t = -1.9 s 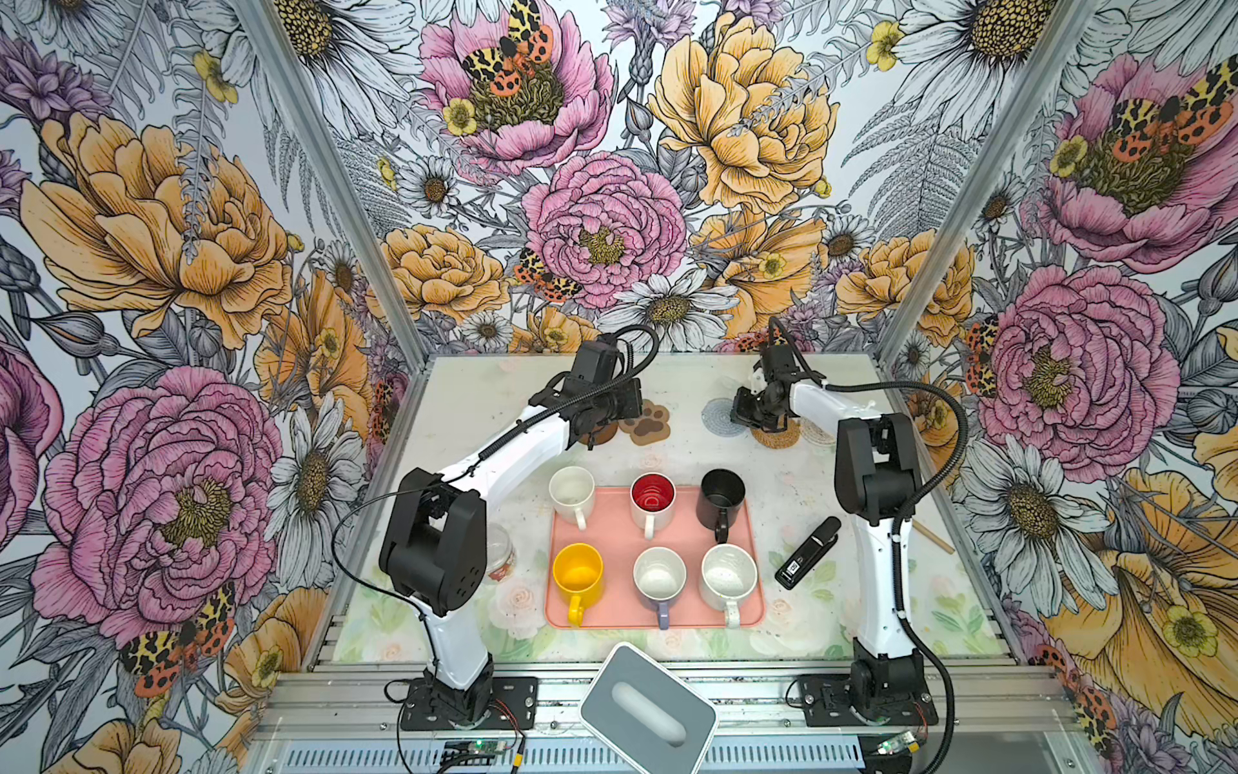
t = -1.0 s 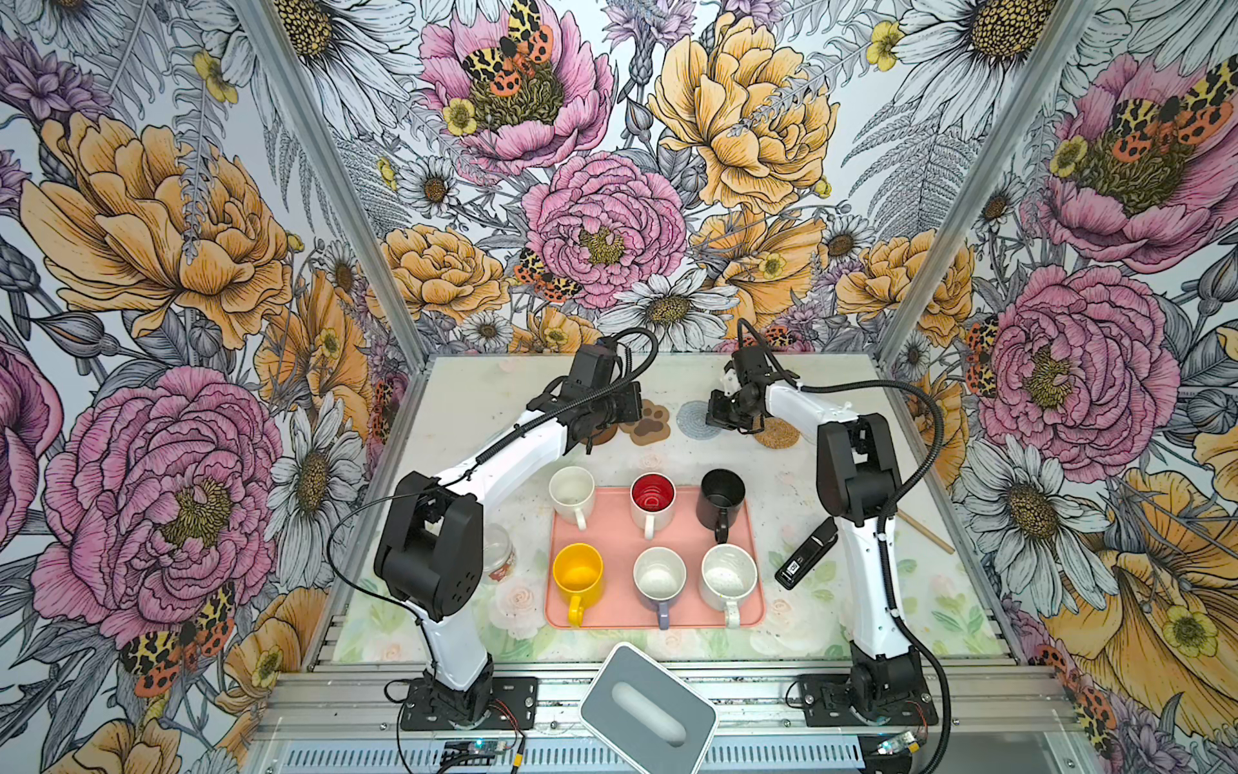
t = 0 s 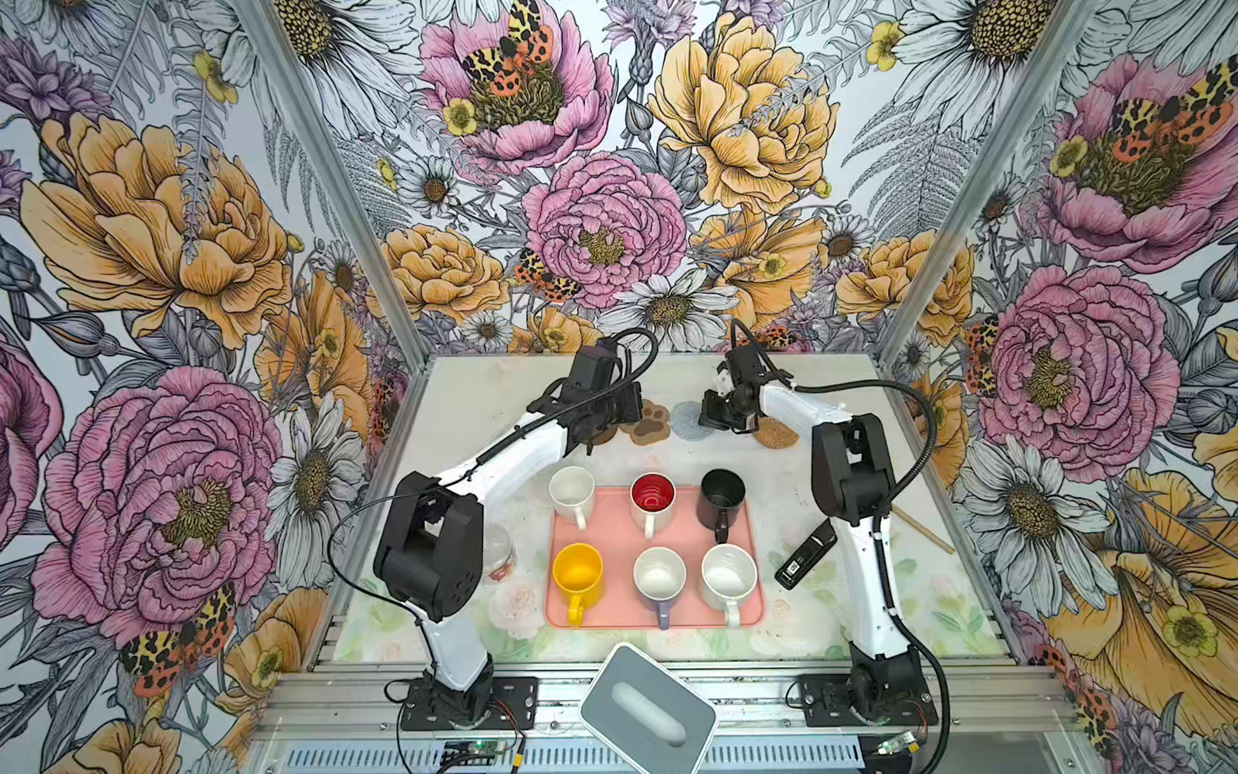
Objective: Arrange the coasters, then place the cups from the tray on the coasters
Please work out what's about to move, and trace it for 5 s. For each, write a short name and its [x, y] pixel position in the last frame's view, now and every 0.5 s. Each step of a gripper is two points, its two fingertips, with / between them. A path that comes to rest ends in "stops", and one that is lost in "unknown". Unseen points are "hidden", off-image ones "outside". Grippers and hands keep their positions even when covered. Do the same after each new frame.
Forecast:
tan woven coaster: [776, 428] [776, 428] [775, 428] [772, 428] [763, 427] [746, 426] stops
right gripper: [700, 420]/[706, 426] [723, 413]/[730, 419] [764, 407]/[771, 413] [768, 424]/[776, 430] [759, 423]/[766, 429] [742, 422]/[750, 428] [735, 420]/[743, 426] [735, 419]/[743, 425] [770, 402]/[778, 408] [805, 405]/[812, 411] [814, 419]/[822, 425]

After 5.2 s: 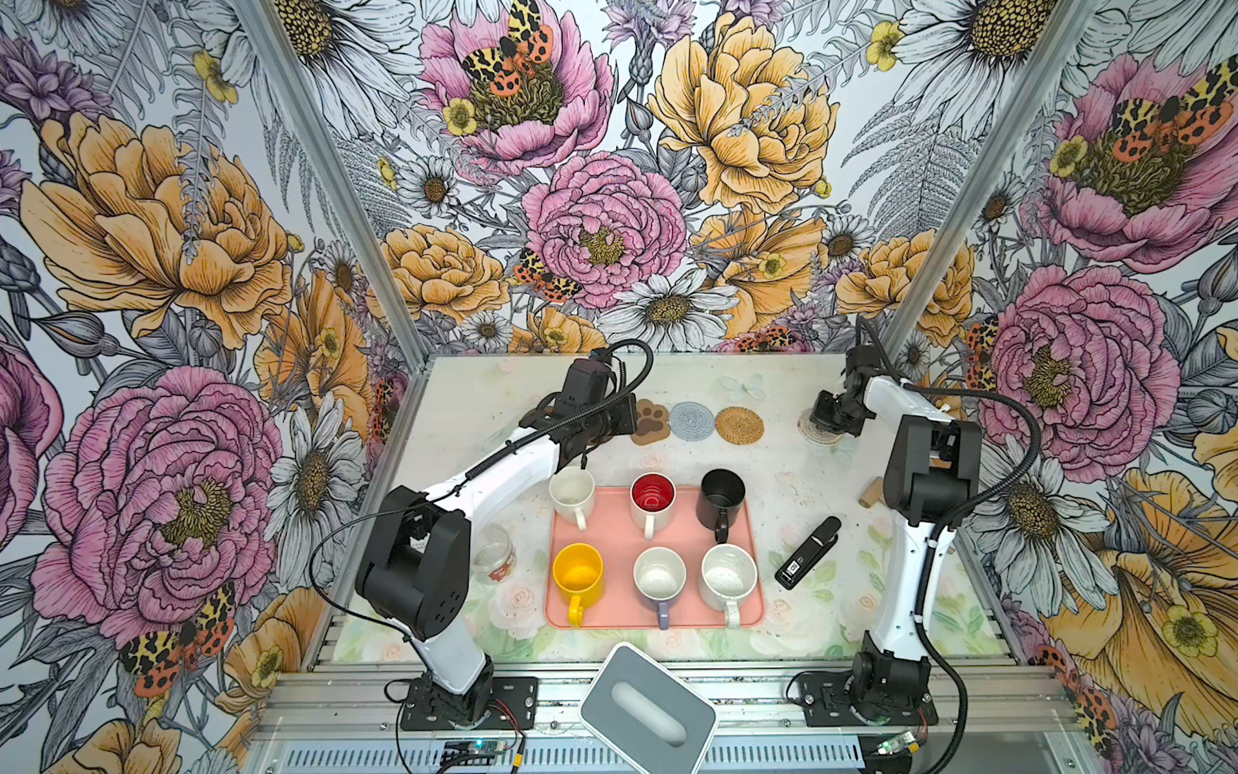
cream woven coaster: [820, 426] [806, 425] [792, 424] stops
left gripper: [609, 426]/[631, 426] [609, 426]/[631, 426] [609, 426]/[631, 426] [609, 426]/[630, 426] [608, 426]/[629, 426] [605, 424]/[627, 424] [597, 424]/[619, 425] [584, 437]/[607, 440] [576, 458]/[600, 462] stops
right gripper: [812, 422]/[820, 428] [796, 421]/[804, 427] [781, 420]/[788, 426] [777, 419]/[784, 425] [773, 418]/[781, 424] [782, 402]/[790, 408] [788, 405]/[794, 415] [769, 448]/[772, 466] [730, 499]/[735, 520] [714, 514]/[728, 525] [712, 521]/[729, 526]

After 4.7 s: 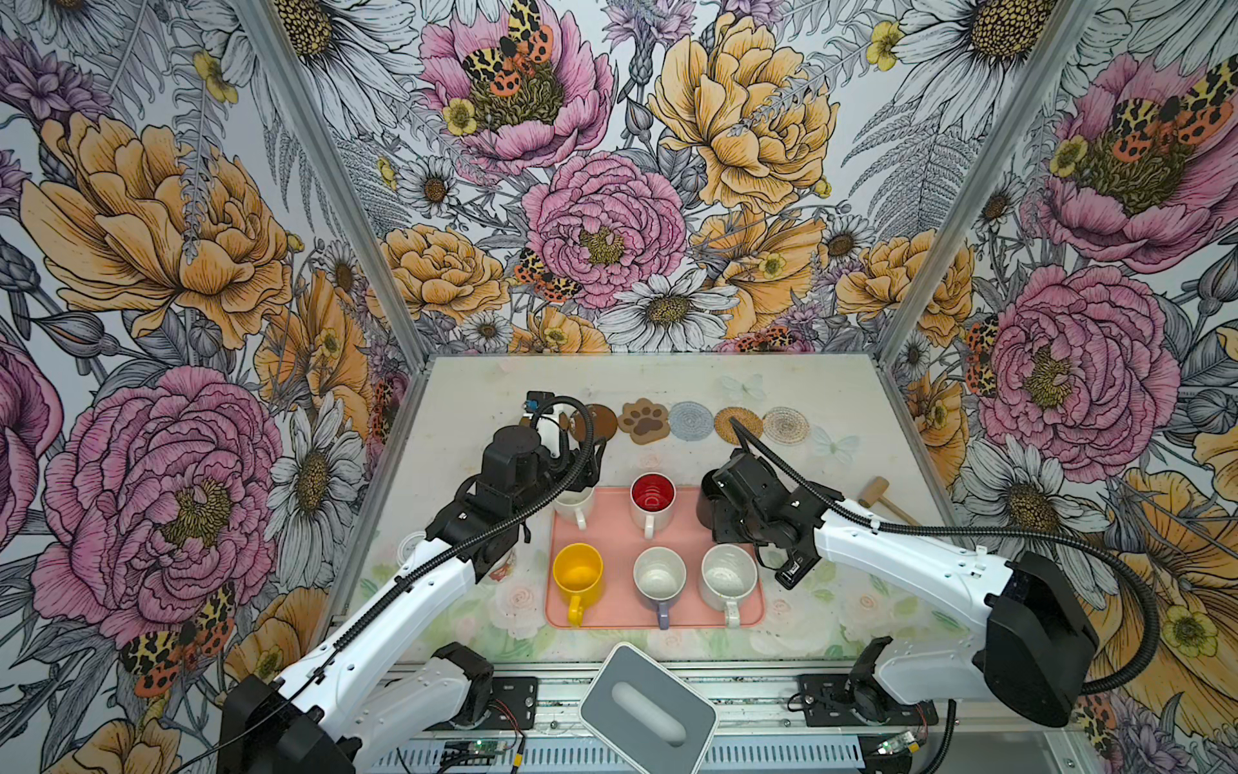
black mug: [722, 499] [722, 499] [722, 499] [722, 499] [721, 499] [720, 498] [720, 491] [723, 476] [734, 454] [761, 431] [785, 414]
right gripper: [712, 519]/[729, 524] [712, 522]/[729, 526] [713, 524]/[728, 526] [716, 524]/[725, 526] [716, 524]/[725, 526] [716, 523]/[725, 525] [716, 516]/[725, 518] [720, 501]/[730, 503] [733, 479]/[742, 481] [761, 455]/[771, 457] [786, 435]/[796, 437]

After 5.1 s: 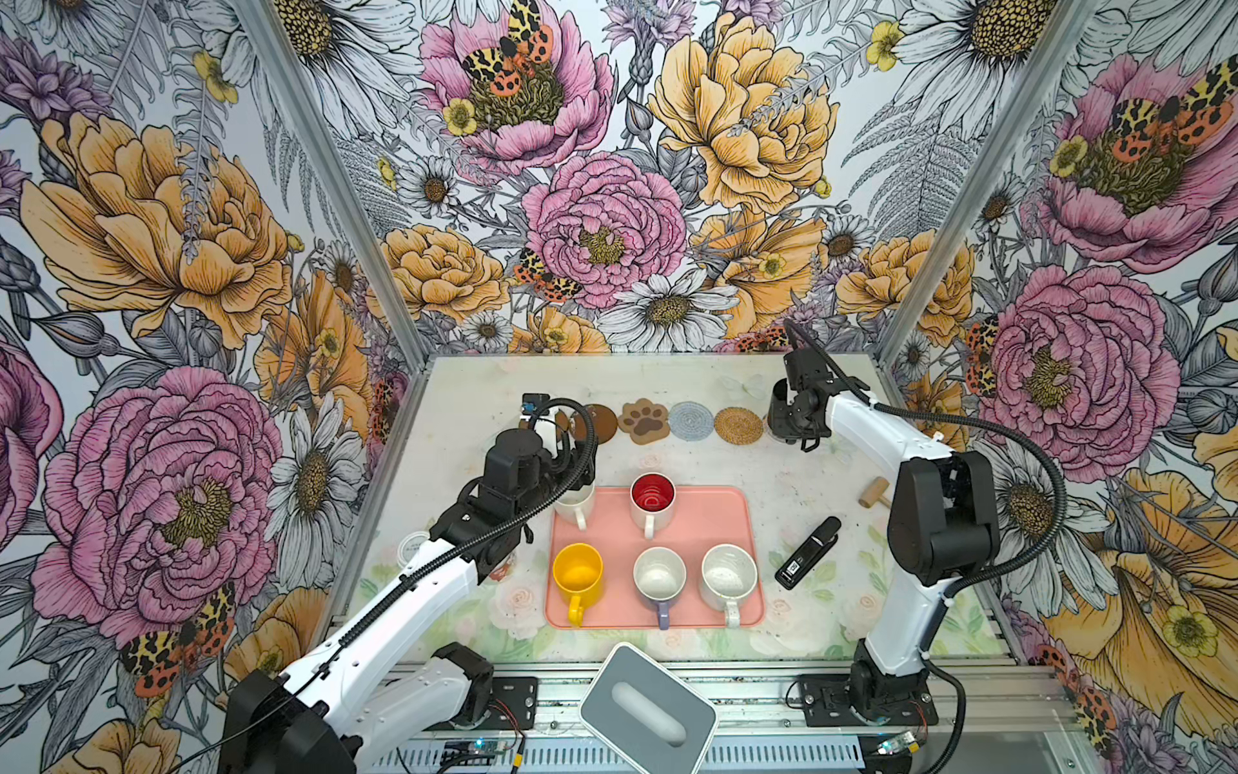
left gripper: [573, 462]/[596, 466] [573, 462]/[596, 466] [573, 462]/[596, 466] [572, 462]/[595, 466] [571, 462]/[594, 466] [571, 462]/[594, 466] [568, 463]/[591, 467] [567, 464]/[590, 468] [567, 470]/[590, 474] [563, 482]/[586, 486] [565, 503]/[588, 505]
right gripper: [791, 430]/[801, 432] [795, 426]/[805, 428] [792, 427]/[802, 429] [791, 430]/[801, 432] [790, 430]/[802, 432] [788, 430]/[804, 432] [780, 417]/[796, 425] [760, 387]/[768, 408] [729, 412]/[735, 437] [718, 404]/[725, 433] [721, 402]/[727, 432]

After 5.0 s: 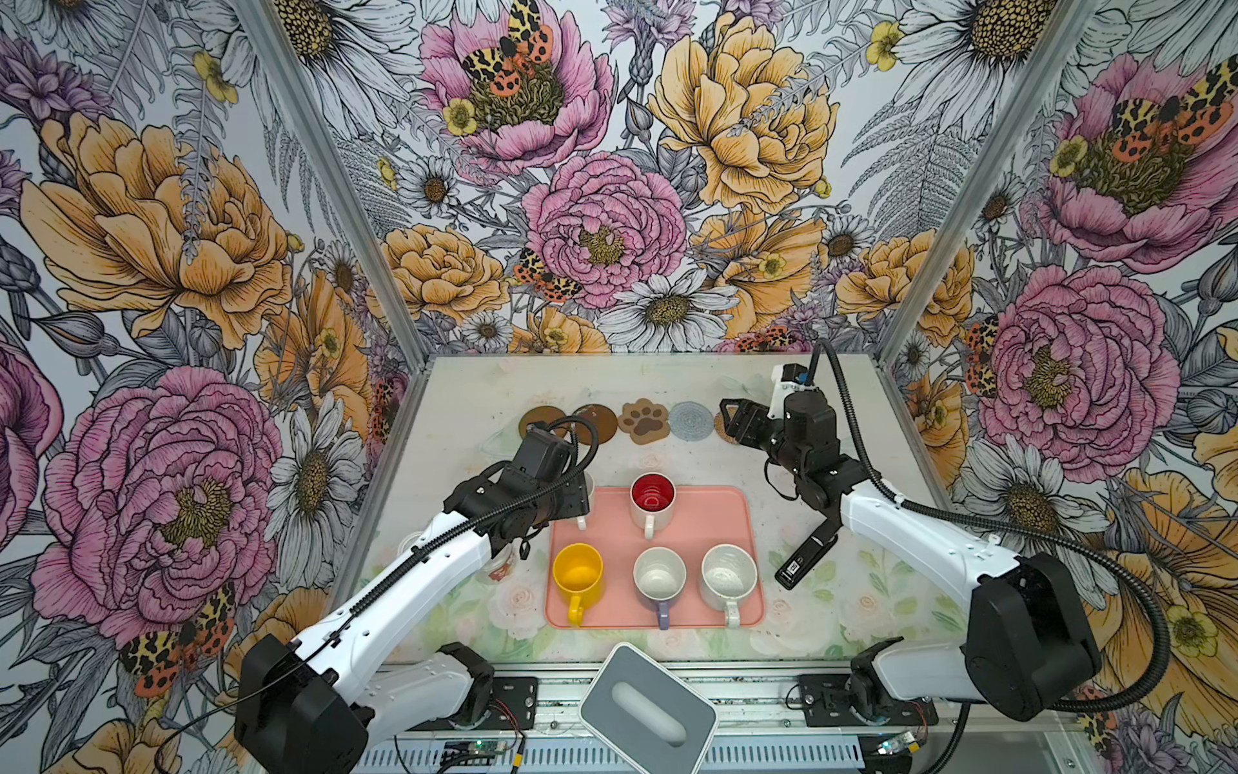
left gripper: [565, 503]/[588, 505] [569, 515]/[592, 515] [570, 516]/[591, 516] [572, 518]/[590, 518] [574, 519]/[589, 519] [576, 519]/[586, 519] [578, 519]/[588, 519] [575, 509]/[585, 509] [566, 490]/[576, 490] [553, 459]/[563, 459] [548, 436]/[558, 436]

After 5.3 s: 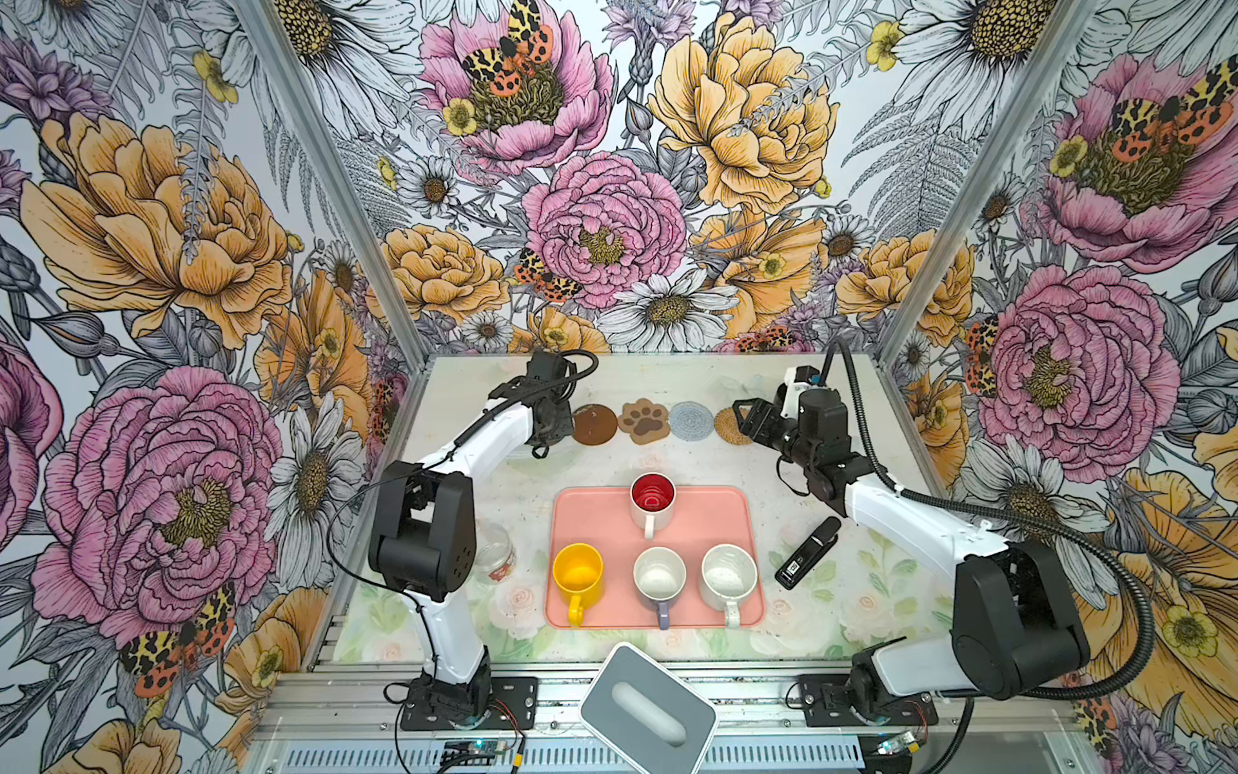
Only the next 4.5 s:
left gripper: [549, 428]/[559, 428] [549, 430]/[559, 430] [547, 430]/[557, 430] [545, 432]/[555, 432] [545, 432]/[555, 432] [545, 432]/[557, 432] [543, 432]/[561, 432] [543, 429]/[564, 429] [557, 413]/[580, 413] [601, 415]/[624, 419]

